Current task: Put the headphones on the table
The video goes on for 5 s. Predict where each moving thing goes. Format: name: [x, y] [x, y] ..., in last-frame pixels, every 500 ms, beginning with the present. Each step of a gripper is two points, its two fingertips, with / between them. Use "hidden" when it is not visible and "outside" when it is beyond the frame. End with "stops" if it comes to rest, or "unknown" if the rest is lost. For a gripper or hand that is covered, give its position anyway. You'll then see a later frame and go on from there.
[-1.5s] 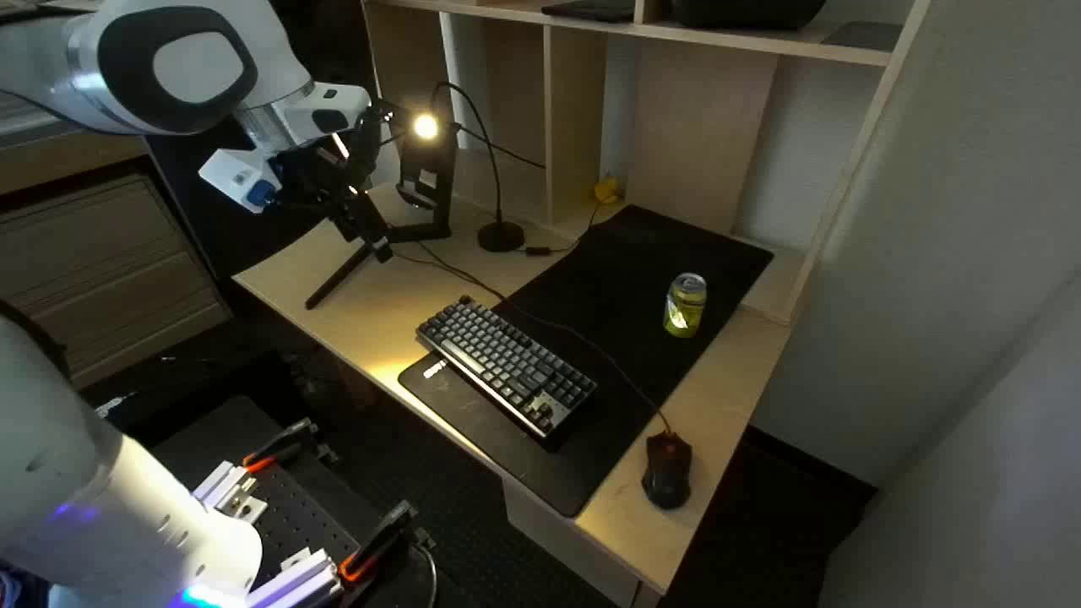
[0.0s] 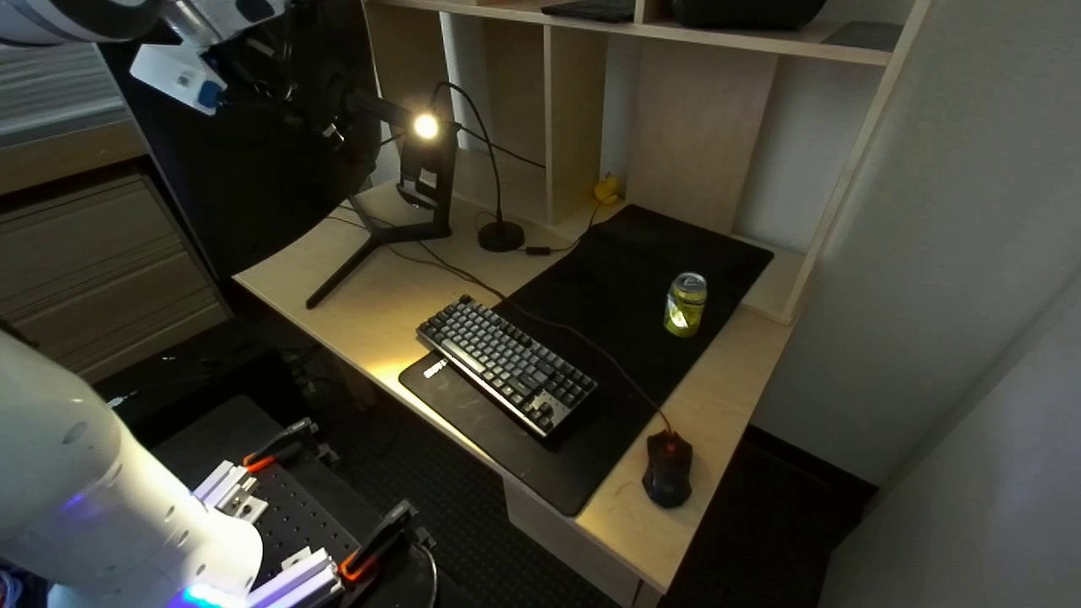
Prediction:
black headphones: [424, 164] [424, 164] [424, 164] [424, 164] [424, 164] [424, 164] [423, 163] [420, 163] [412, 159] [386, 138] [381, 88]
gripper: [338, 140]/[300, 124] [365, 155]/[328, 137] [365, 137]/[331, 118] [383, 128]/[351, 109] [414, 109]/[382, 97] [422, 123]/[391, 111] [434, 136]/[403, 127] [447, 150]/[421, 144] [439, 149]/[426, 146] [433, 135]/[421, 134] [431, 61]/[422, 63]

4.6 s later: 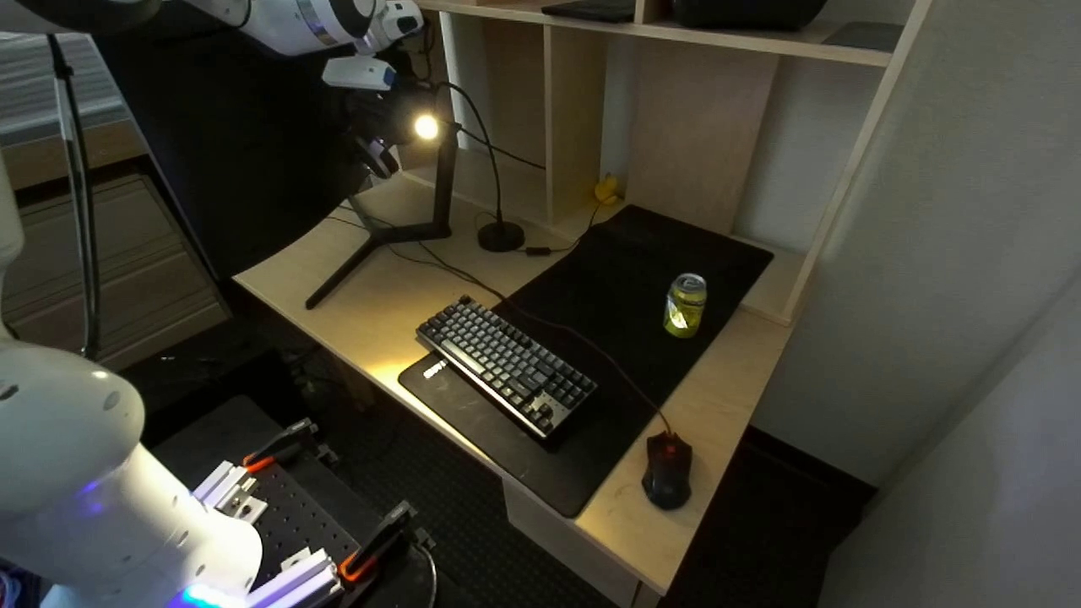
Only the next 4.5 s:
black headphones: [380, 133] [382, 76] [419, 19] [460, 2] [579, 46] [631, 141] [623, 187] [616, 215] [612, 234] [615, 254]
gripper: [430, 125]/[420, 124] [434, 45]/[425, 47] outside outside [605, 56]/[600, 50] [649, 164]/[647, 157] [624, 225]/[624, 218] [617, 230]/[619, 224] [606, 249]/[609, 244] [605, 260]/[609, 255]

